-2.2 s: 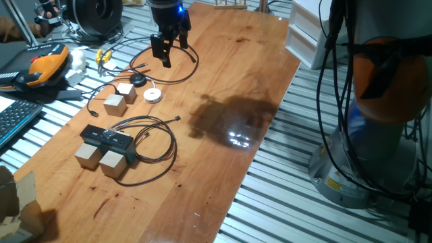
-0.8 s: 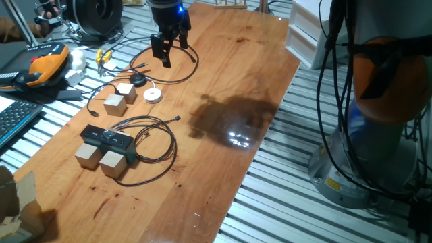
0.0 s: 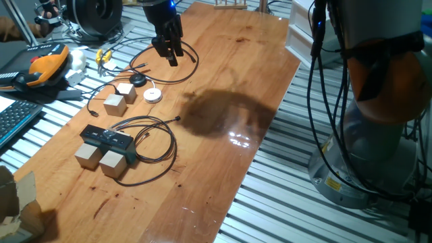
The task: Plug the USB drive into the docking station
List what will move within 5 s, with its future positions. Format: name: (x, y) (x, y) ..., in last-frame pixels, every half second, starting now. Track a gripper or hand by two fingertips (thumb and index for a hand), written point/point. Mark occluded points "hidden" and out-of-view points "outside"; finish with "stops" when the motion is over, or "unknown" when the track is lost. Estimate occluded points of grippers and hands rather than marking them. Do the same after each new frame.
gripper: (174, 64)/(179, 55) (176, 61)/(177, 59) (176, 60)/(176, 60) (176, 60)/(176, 60) (176, 60)/(176, 60) (176, 60)/(176, 60) (172, 62)/(172, 62) (153, 76)/(153, 76) (143, 73)/(143, 73) (142, 73)/(142, 73) (133, 73)/(133, 73)

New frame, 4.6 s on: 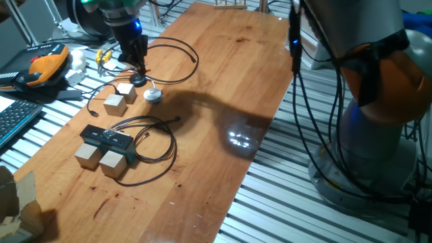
gripper: (141, 72)/(141, 72) (131, 75)/(131, 75) (119, 75)/(122, 72) (116, 81)/(121, 76) (113, 86)/(118, 81) (112, 88)/(117, 83) (112, 91)/(117, 86) (112, 92)/(117, 88) stops

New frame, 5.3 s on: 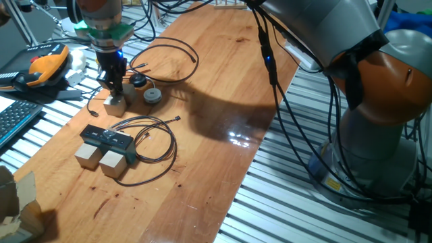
grey USB drive with black cable: (78, 94) (79, 95) (79, 95) (79, 95) (79, 95) (78, 92) (78, 88) (78, 85) (78, 84) (78, 86) (82, 90)
human hand: outside outside outside outside (74, 84)/(78, 90) (78, 83)/(81, 89) (82, 83)/(84, 88) (85, 82)/(86, 87) (86, 81)/(86, 86) (80, 83)/(82, 88) outside

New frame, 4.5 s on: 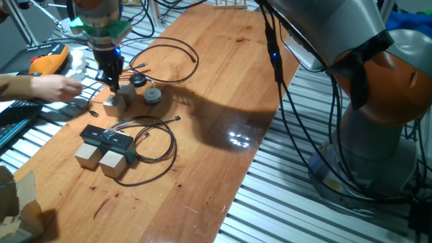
grey USB drive with black cable: (78, 86) (82, 90) (86, 94) (90, 98) (90, 98) (90, 98) (90, 98) (89, 98) (89, 98) (88, 101) (88, 112)
gripper: (112, 90)/(113, 88) (112, 89)/(114, 88) (115, 96)/(117, 95) (115, 96)/(117, 95) (115, 94)/(117, 93) (115, 94)/(117, 93) (116, 94)/(117, 93) (116, 94)/(117, 93) (116, 94)/(117, 93) (105, 94)/(107, 93) (106, 116)/(108, 114)

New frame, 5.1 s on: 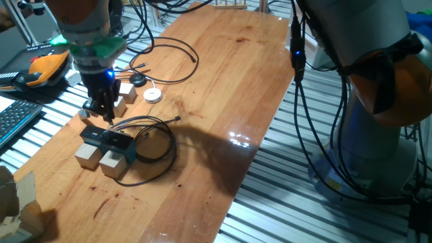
gripper: (107, 118)/(109, 116) (107, 126)/(109, 124) (107, 128)/(109, 126) (111, 133)/(112, 131) stops

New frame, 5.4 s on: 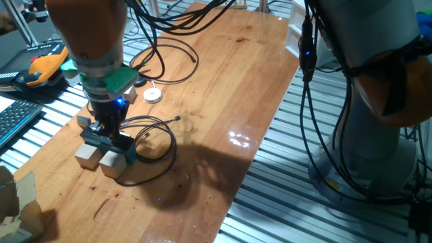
human hand: outside outside outside outside outside (82, 126)/(83, 141) (81, 126)/(82, 142) (79, 127)/(80, 143) (82, 132)/(80, 144) (89, 139)/(80, 145) (90, 140)/(80, 146)
gripper: (112, 136)/(114, 135) (112, 138)/(114, 136) (111, 139)/(113, 137) (110, 139)/(112, 137) (110, 139)/(112, 137) (109, 139)/(111, 137) (103, 139)/(105, 137) (101, 137)/(103, 135) (101, 138)/(103, 136) (105, 136)/(107, 134) (105, 136)/(106, 134)

